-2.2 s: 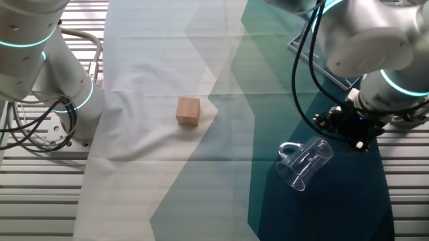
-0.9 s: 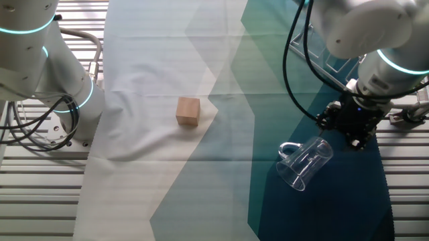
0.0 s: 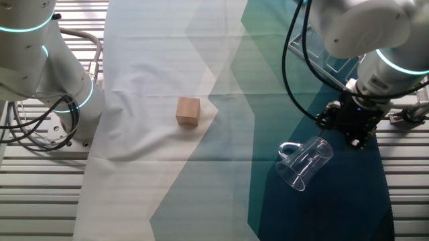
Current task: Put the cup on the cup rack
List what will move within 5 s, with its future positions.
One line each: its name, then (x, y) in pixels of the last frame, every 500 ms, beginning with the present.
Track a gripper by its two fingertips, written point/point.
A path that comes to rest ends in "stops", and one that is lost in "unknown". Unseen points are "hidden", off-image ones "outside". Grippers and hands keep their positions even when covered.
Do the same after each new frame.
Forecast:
gripper: (322, 135)/(342, 148) (324, 136)/(342, 148) (327, 141)/(335, 145) (326, 138)/(340, 146) (324, 138)/(338, 146) (311, 128)/(324, 137) (301, 127)/(313, 137) (294, 131)/(305, 139) (296, 133)/(302, 137) (296, 137)/(302, 141) (296, 138)/(302, 142)

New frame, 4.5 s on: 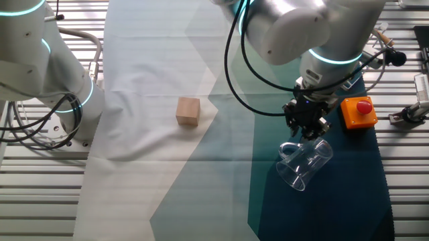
clear plastic cup: (304, 163) (304, 163) (304, 163) (304, 163) (305, 164) (308, 164) (309, 165) (309, 166) (310, 166) stops
gripper: (296, 137)/(302, 141) (296, 138)/(302, 142) (295, 140)/(301, 144) (292, 144)/(298, 147) (291, 146)/(297, 150) (291, 147)/(297, 150) (291, 148)/(298, 151) (291, 147)/(297, 150) (289, 148)/(301, 153) (288, 149)/(297, 153) (290, 153)/(297, 155)

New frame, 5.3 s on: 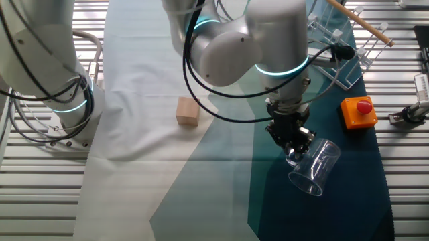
clear plastic cup: (314, 166) (315, 167) (316, 168) (317, 168) (319, 168) (321, 168) (323, 167) (323, 167) (324, 167) (326, 167) (327, 166)
gripper: (292, 154)/(298, 156) (291, 152)/(298, 155) (289, 150)/(302, 156) (292, 153)/(305, 158) (293, 154)/(306, 159) (296, 155)/(304, 158) (298, 156)/(305, 158) (299, 156)/(305, 158) stops

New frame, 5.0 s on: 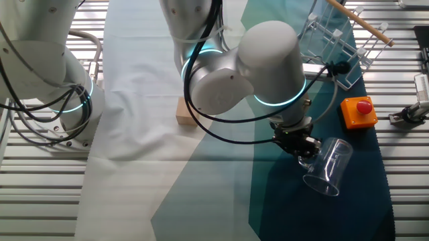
clear plastic cup: (327, 166) (334, 170) (337, 174) (328, 162) (330, 164) (329, 161) (328, 155) (330, 145) (333, 133) (332, 114) (328, 95)
gripper: (301, 158)/(305, 159) (305, 160)/(309, 161) (310, 163)/(314, 164) (302, 147)/(306, 149) (304, 148)/(308, 150) (304, 145)/(308, 147) (303, 137)/(307, 139) (303, 126)/(307, 129) (307, 111)/(311, 113) (306, 90)/(309, 92) (302, 72)/(306, 75)

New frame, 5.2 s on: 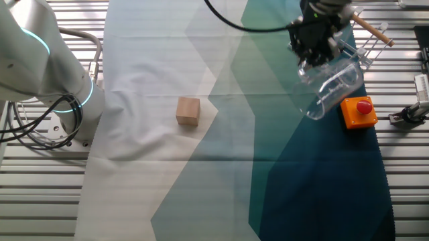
clear plastic cup: (326, 88) (327, 78) (328, 77) (327, 77) (329, 76) (330, 75) (331, 73) (334, 69) (346, 56) (357, 47) (368, 40)
gripper: (301, 65)/(304, 68) (299, 58)/(303, 61) (298, 58)/(302, 61) (298, 58)/(301, 61) (298, 58)/(302, 61) (297, 58)/(302, 60) (298, 58)/(302, 60) (299, 56)/(304, 58) (312, 41)/(316, 43) (322, 31)/(326, 33) (335, 23)/(339, 25)

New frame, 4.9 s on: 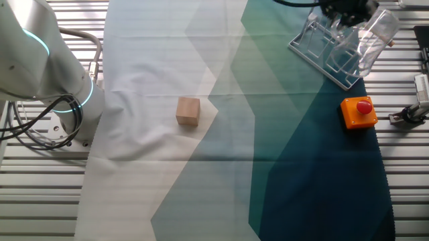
clear plastic cup: (366, 42) (378, 32) (389, 23) (391, 20) (394, 15) (396, 12) (397, 10) (397, 8) stops
gripper: (333, 24)/(337, 27) (345, 14)/(349, 16) (357, 1)/(362, 3) outside/(362, 1) outside outside outside outside stops

